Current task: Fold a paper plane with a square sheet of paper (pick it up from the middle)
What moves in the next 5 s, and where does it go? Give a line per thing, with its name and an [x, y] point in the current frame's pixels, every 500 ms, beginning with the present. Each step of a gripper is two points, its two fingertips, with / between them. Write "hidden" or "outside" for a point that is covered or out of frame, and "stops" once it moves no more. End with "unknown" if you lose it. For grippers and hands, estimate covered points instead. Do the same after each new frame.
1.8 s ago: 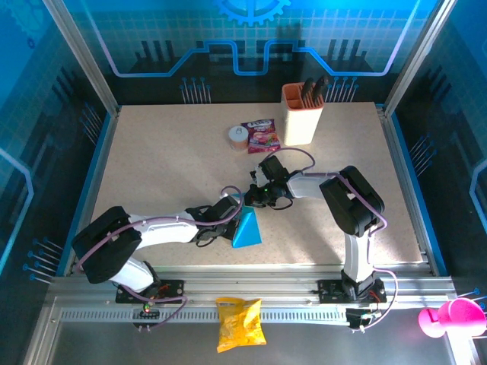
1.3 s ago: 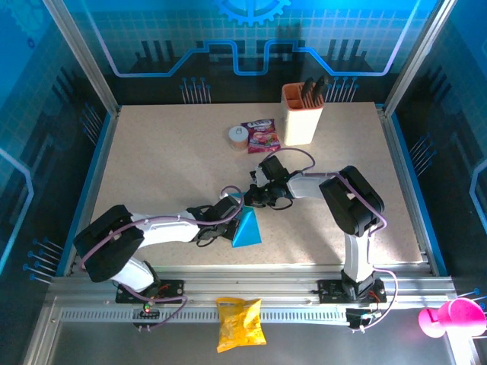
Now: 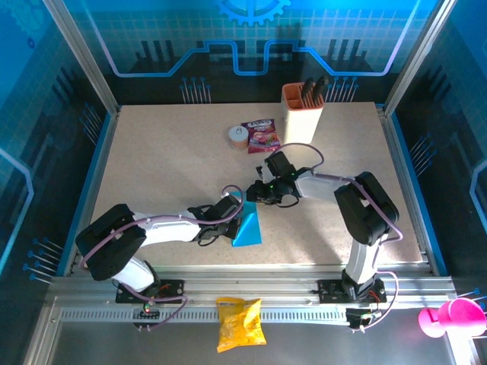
robot's left gripper: [233, 224]/[233, 224] [234, 224]/[234, 224] [234, 224]/[234, 224] [228, 219]/[239, 222] [240, 228]/[240, 228] [243, 235]/[244, 235] stops
robot's right gripper: [247, 200]/[253, 201] [247, 218]/[247, 218] [244, 223]/[244, 223] [246, 224]/[246, 224] [246, 224]/[246, 224] [246, 224]/[246, 224] [246, 224]/[246, 224] [252, 220]/[252, 220] [273, 208]/[273, 208] [252, 219]/[252, 219] [250, 222]/[250, 222]

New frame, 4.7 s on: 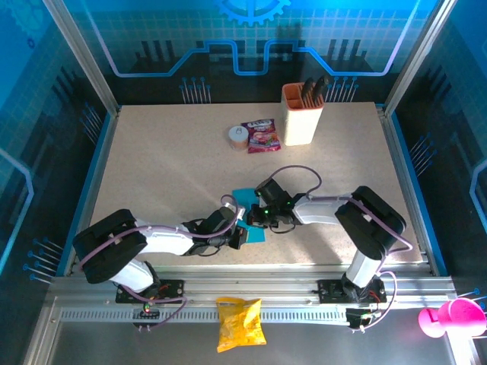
robot's left gripper: [245, 235]/[246, 235] [244, 236]/[244, 236] [239, 242]/[239, 242] [235, 250]/[235, 250] [224, 228]/[225, 228] [240, 219]/[241, 219] [242, 219]/[243, 219] stops
robot's right gripper: [249, 223]/[249, 223] [249, 223]/[249, 223] [248, 223]/[248, 223] [250, 220]/[250, 220] [250, 220]/[250, 220] [250, 220]/[250, 220] [256, 214]/[263, 216] [270, 224]/[280, 227] [268, 226]/[278, 229] [265, 227]/[275, 229] [264, 228]/[273, 230]

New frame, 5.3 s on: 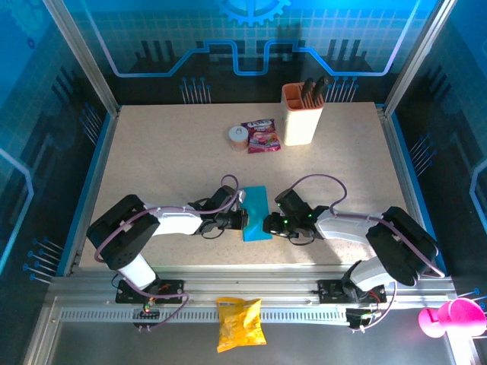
blue folded paper: [256, 214] [256, 214] [256, 213] [255, 212] [254, 211] [252, 211] [254, 211] [255, 211] [255, 212] [262, 204] [273, 194]
robot's left gripper: [246, 220]/[246, 220] [246, 220]/[246, 220] [247, 220]/[247, 220] [247, 220]/[248, 220] [248, 220]/[248, 220] [247, 219]/[248, 219] [248, 219]/[248, 219] [248, 219]/[248, 219] [248, 219]/[248, 219] [239, 217]/[245, 217] [214, 205]/[224, 202]
robot's right gripper: [265, 228]/[273, 230] [264, 228]/[272, 229] [263, 227]/[271, 229] [262, 226]/[270, 229] [256, 219]/[264, 222] [248, 210]/[256, 213] [253, 208]/[261, 211] [259, 211]/[266, 214] [263, 213]/[266, 213] [265, 212]/[265, 212] [291, 186]/[291, 186]

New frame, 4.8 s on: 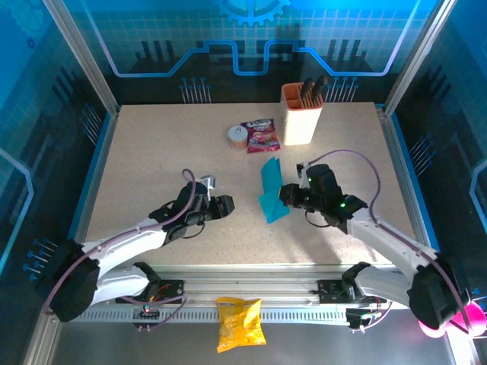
blue folded paper: [274, 191] [270, 202] [267, 212] [265, 217] stops
robot's left gripper: [222, 204]/[232, 202] [205, 208]/[215, 204] [199, 208]/[209, 204] [194, 214]/[204, 208] [207, 212]/[220, 206] [233, 202]/[246, 198] [260, 194]/[273, 191] [265, 199]/[278, 197] [264, 200]/[277, 197] [262, 190]/[275, 188] [251, 191]/[265, 188]
robot's right gripper: [280, 192]/[280, 192] [304, 198]/[304, 198] [266, 217]/[266, 217] [238, 222]/[253, 216] [275, 224]/[275, 224] [273, 228]/[273, 228] [273, 229]/[273, 229] [272, 226]/[272, 226] [278, 235]/[278, 235] [274, 228]/[275, 228] [271, 216]/[271, 216]

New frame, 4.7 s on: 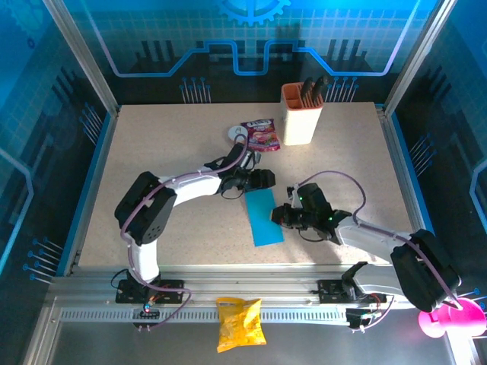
robot's left gripper: [260, 185]/[273, 183] [245, 203]/[258, 198] [246, 223]/[260, 219] [246, 224]/[260, 219] [245, 226]/[260, 221] [251, 222]/[266, 218] [253, 221]/[265, 218] [257, 223]/[259, 223] stops
robot's right gripper: [271, 217]/[271, 217] [271, 218]/[271, 218] [272, 223]/[272, 223] [271, 222]/[272, 222] [271, 222]/[271, 222] [271, 222]/[271, 222] [270, 222]/[271, 222] [271, 222]/[271, 222] [273, 220]/[274, 220] [258, 232]/[269, 228] [252, 243]/[265, 235]

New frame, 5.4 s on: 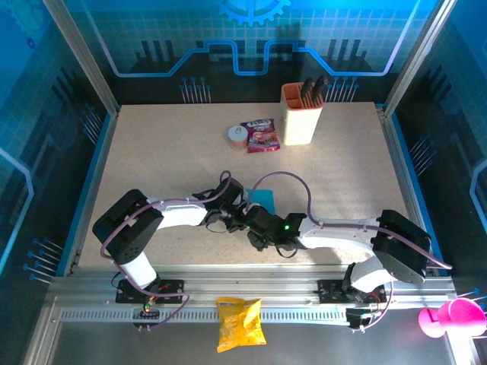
robot's left gripper: [256, 224]/[256, 224] [253, 223]/[257, 221] [244, 205]/[251, 202] [262, 197]/[266, 196] [262, 204]/[264, 203] stops
robot's right gripper: [254, 236]/[259, 233] [257, 233]/[258, 233] [256, 235]/[256, 235] [253, 236]/[253, 236] [256, 232]/[256, 232] [259, 226]/[259, 226] [260, 222]/[261, 222] [262, 220]/[262, 220] [263, 217]/[263, 217] [262, 215]/[262, 215] [264, 218]/[264, 218]

